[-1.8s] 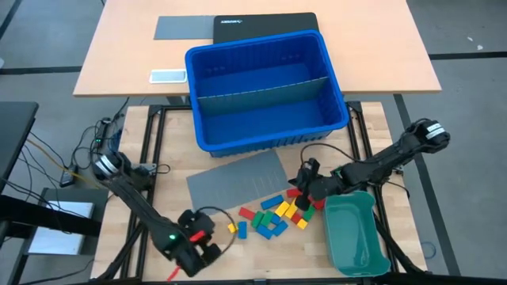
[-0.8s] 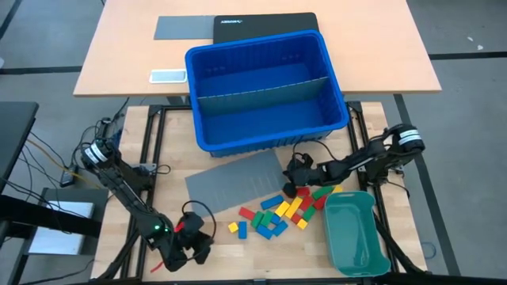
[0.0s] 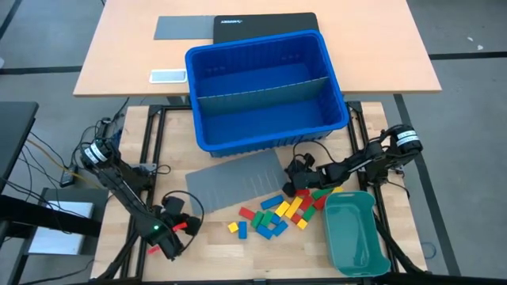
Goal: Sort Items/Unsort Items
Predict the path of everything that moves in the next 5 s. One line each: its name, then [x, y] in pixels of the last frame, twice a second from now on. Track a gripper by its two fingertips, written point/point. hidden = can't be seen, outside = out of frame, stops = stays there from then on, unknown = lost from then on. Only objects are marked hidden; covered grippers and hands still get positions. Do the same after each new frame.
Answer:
gray slotted divider sheet: [237, 180] [237, 180] [237, 180] [232, 183] [226, 188] [226, 188] [226, 188] [228, 187] [230, 186] [236, 183] [245, 180]
long red block: [298, 192] [298, 192] [298, 192] [298, 192] [298, 192] [298, 192] [298, 192] [298, 192] [298, 192] [303, 191] [311, 188]
robot's left gripper: [183, 215]/[188, 217] [187, 213]/[192, 214] [195, 209]/[200, 211] [197, 209]/[201, 211] [209, 211]/[212, 214] [198, 211]/[200, 213] [187, 204]/[187, 204] [192, 206]/[192, 206] [194, 205]/[194, 205] [196, 202]/[197, 202] [209, 202]/[209, 202]
robot's right gripper: [285, 170]/[285, 170] [289, 165]/[289, 165] [284, 171]/[284, 171] [283, 172]/[283, 172] [279, 178]/[279, 178] [279, 179]/[279, 179] [276, 187]/[276, 186] [280, 191]/[280, 184] [278, 190]/[280, 186] [276, 190]/[277, 186] [271, 188]/[272, 184]

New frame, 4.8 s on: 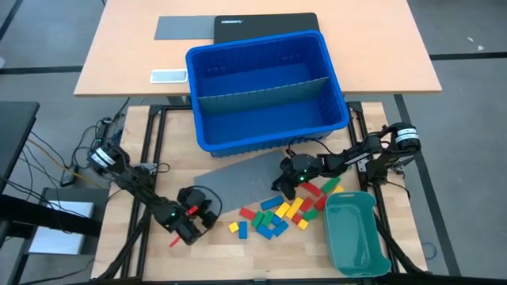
robot's right gripper: [271, 189]/[272, 185] [276, 179]/[277, 176] [297, 172]/[297, 171] [291, 176]/[291, 176] [289, 177]/[289, 177] [281, 185]/[281, 185] [279, 187]/[279, 186] [276, 194]/[276, 187] [277, 185]/[279, 175] [276, 183]/[279, 174] [281, 183]/[284, 174]

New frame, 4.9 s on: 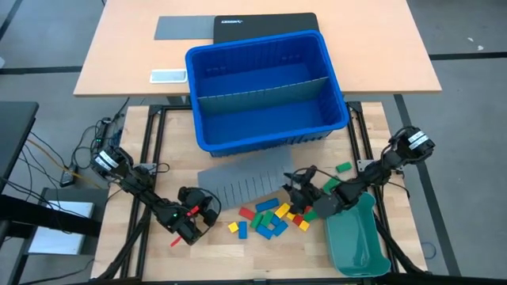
green block: [311, 215] [311, 215] [311, 215] [311, 215] [312, 219] [314, 226] stops
robot's right gripper: [280, 182]/[284, 174] [276, 185]/[277, 177] [275, 182]/[276, 181] [288, 192]/[288, 187] [287, 190]/[286, 182] [286, 192]/[285, 184] [287, 183]/[286, 175] [289, 173]/[291, 166] [297, 173]/[297, 172] [293, 178]/[293, 178] [286, 191]/[286, 191]

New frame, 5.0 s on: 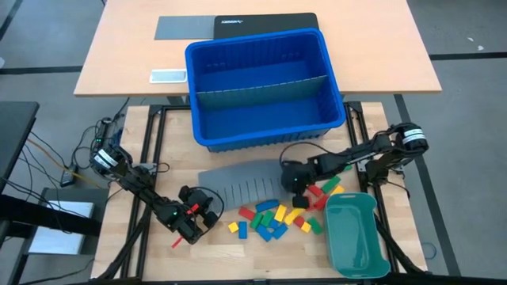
robot's left gripper: [213, 199]/[213, 199] [213, 199]/[213, 199] [213, 199]/[213, 199] [213, 199]/[213, 199] [213, 199]/[213, 199] [213, 200]/[213, 200] [214, 200]/[214, 200] [214, 200]/[214, 200] [214, 200]/[214, 200] [223, 200]/[224, 202] [246, 197]/[249, 203]
robot's right gripper: [286, 191]/[286, 191] [285, 193]/[285, 188] [285, 195]/[284, 186] [284, 191]/[285, 183] [279, 189]/[280, 182] [278, 188]/[280, 179] [276, 187]/[282, 178] [275, 191]/[280, 182] [277, 187]/[282, 178] [277, 183]/[281, 174] [276, 181]/[280, 172]

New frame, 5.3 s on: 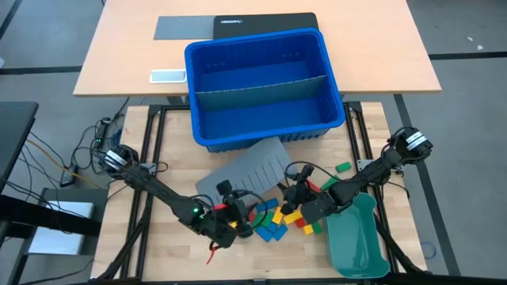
gray slotted divider sheet: [246, 174] [246, 174] [246, 174] [246, 174] [245, 180] [244, 188] [242, 180] [248, 155] [274, 112] [297, 91] [303, 69]
robot's left gripper: [253, 192]/[258, 203] [254, 190]/[260, 204] [254, 188]/[260, 201] [255, 184]/[260, 196] [256, 186]/[256, 187] [257, 184]/[257, 184] [256, 174]/[256, 174] [259, 149]/[259, 149] [271, 105]/[272, 105] [288, 74]/[288, 74] [282, 58]/[282, 58]
robot's right gripper: [276, 181]/[280, 172] [276, 180]/[280, 172] [276, 180]/[280, 172] [275, 180]/[279, 172] [275, 181]/[279, 173] [276, 201]/[279, 191] [279, 219]/[280, 209] [278, 220]/[280, 210] [278, 214]/[281, 204] [276, 179]/[283, 170] [269, 156]/[279, 145]

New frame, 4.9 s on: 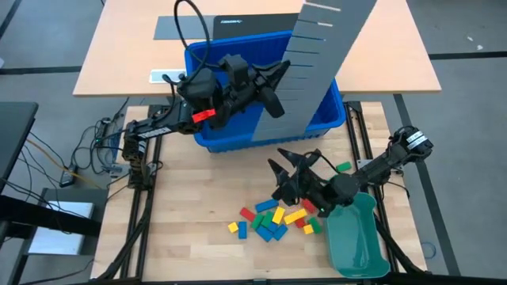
gray slotted divider sheet: [311, 67] [271, 78] [250, 78] [266, 77] [289, 62] [291, 65] [284, 69] [270, 75] [265, 81] [268, 74] [275, 60]
robot's left gripper: [286, 59]/[286, 59] [263, 59]/[263, 59] [247, 59]/[247, 59] [262, 59]/[262, 59] [271, 35]/[271, 35] [273, 40]/[273, 40] [275, 49]/[277, 50] [261, 41]/[265, 44] [225, 39]/[229, 42] [229, 62]/[232, 64] [244, 72]/[244, 72]
robot's right gripper: [269, 159]/[278, 148] [275, 142]/[279, 139] [276, 152]/[276, 152] [269, 157]/[270, 153] [272, 131]/[281, 122] [281, 114]/[287, 110] [283, 116]/[284, 116] [285, 117]/[285, 117] [287, 110]/[287, 110] [291, 94]/[291, 94] [294, 82]/[294, 82]

